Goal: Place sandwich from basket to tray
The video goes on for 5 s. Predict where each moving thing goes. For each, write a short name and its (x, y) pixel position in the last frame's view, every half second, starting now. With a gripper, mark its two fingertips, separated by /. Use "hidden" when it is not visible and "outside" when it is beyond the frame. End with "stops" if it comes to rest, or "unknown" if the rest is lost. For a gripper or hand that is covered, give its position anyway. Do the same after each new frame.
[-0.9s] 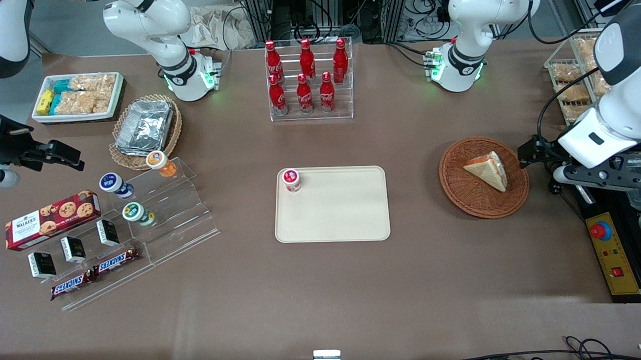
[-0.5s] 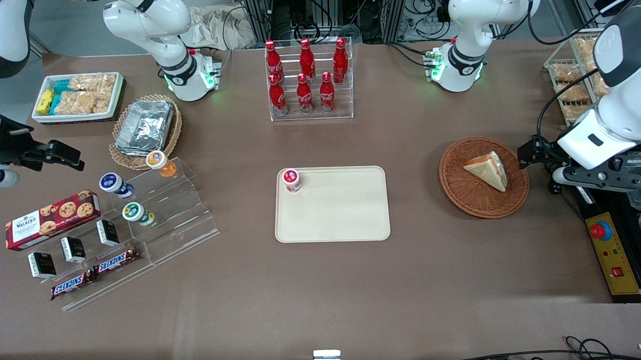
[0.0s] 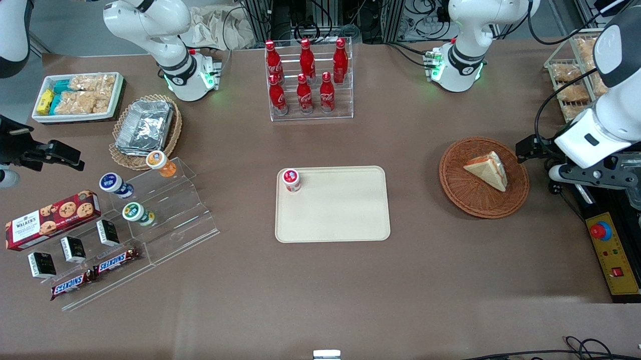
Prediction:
wrapped triangular sandwich: (488, 170) (488, 170) (488, 170) (488, 170) (488, 170) (488, 170) (488, 170) (489, 170) (499, 167) (515, 167) (500, 174)
gripper: (519, 160)/(559, 165) (516, 146)/(555, 149) (500, 141)/(533, 135) (487, 155)/(510, 139) (489, 163)/(506, 143) (484, 167)/(498, 146) (481, 171)/(493, 150) (484, 173)/(492, 159) (493, 168)/(497, 162) (515, 164)/(519, 159) (499, 170)/(505, 165)

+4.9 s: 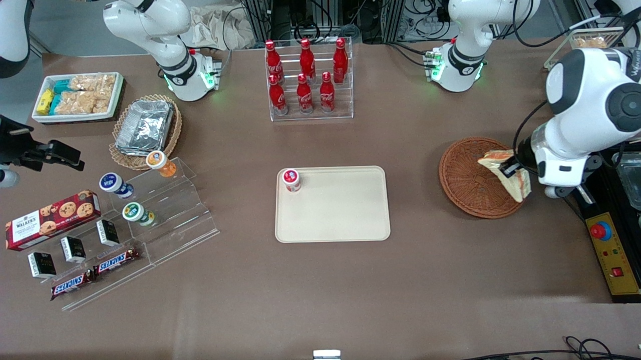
wrapped triangular sandwich: (507, 173) (457, 177) (409, 187) (382, 197) (375, 201) stops
gripper: (503, 169)/(509, 165) (453, 170)/(461, 168) (405, 178)/(412, 177) (382, 189)/(388, 189) (377, 192)/(384, 191) (377, 195)/(383, 195) (370, 196)/(390, 195) (366, 200)/(394, 198) (380, 202)/(409, 198) (392, 204)/(423, 199) (457, 202)/(493, 203)

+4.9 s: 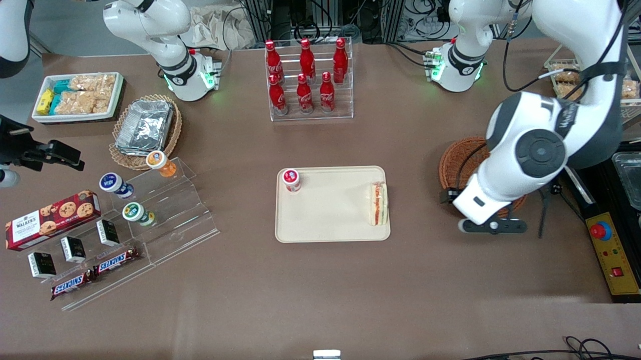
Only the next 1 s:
gripper: (448, 204)/(484, 203) (507, 187)/(547, 190) (538, 164)/(580, 167)

